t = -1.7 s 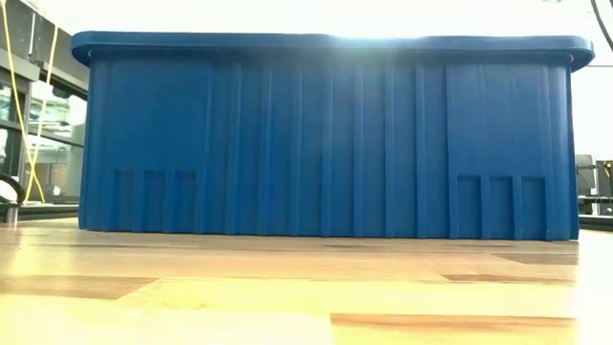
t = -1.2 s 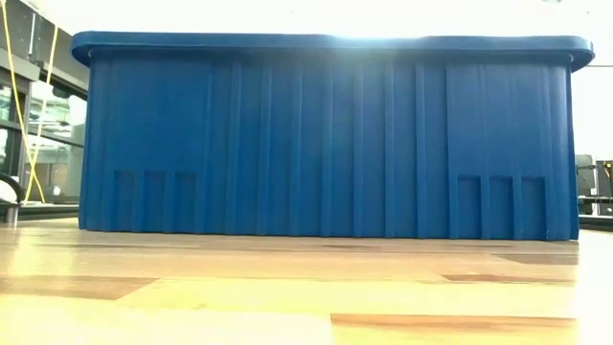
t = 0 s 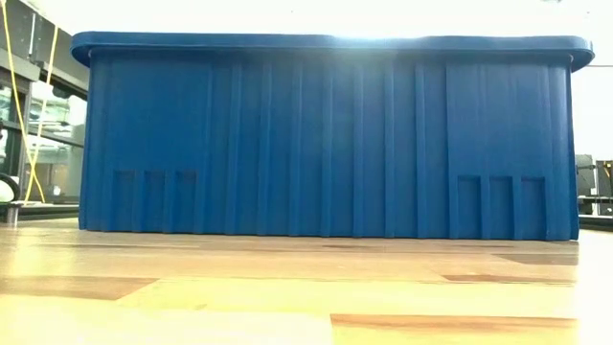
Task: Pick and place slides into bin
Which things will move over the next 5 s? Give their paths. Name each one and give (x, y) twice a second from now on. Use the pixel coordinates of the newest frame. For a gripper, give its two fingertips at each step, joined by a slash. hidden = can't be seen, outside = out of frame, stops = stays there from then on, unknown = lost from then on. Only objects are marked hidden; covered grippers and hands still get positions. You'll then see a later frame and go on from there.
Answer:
black slide sandal: hidden hidden hidden hidden hidden (310, 41) (304, 18) hidden hidden hidden hidden

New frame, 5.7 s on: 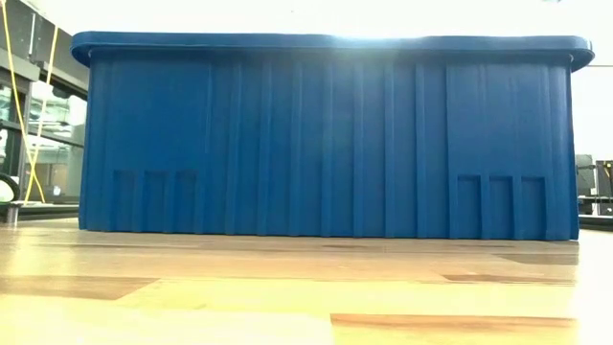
left gripper: outside outside (168, 49)/(188, 48) (202, 76)/(238, 71) (229, 85)/(266, 80) (275, 98)/(312, 93) (278, 108)/(314, 103) (270, 117)/(305, 112) (263, 125)/(297, 120) (273, 119)/(307, 114) (311, 96)/(347, 91)

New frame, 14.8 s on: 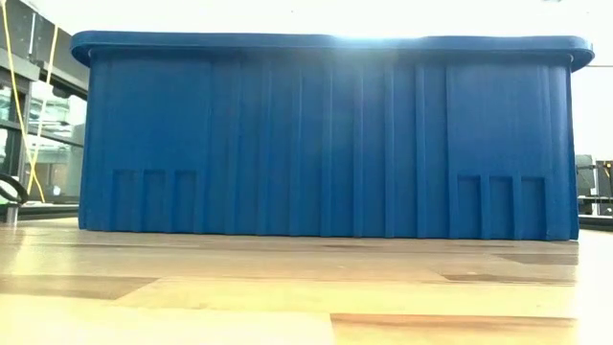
black slide sandal: hidden hidden hidden hidden hidden hidden hidden hidden (362, 0) (383, 4) hidden

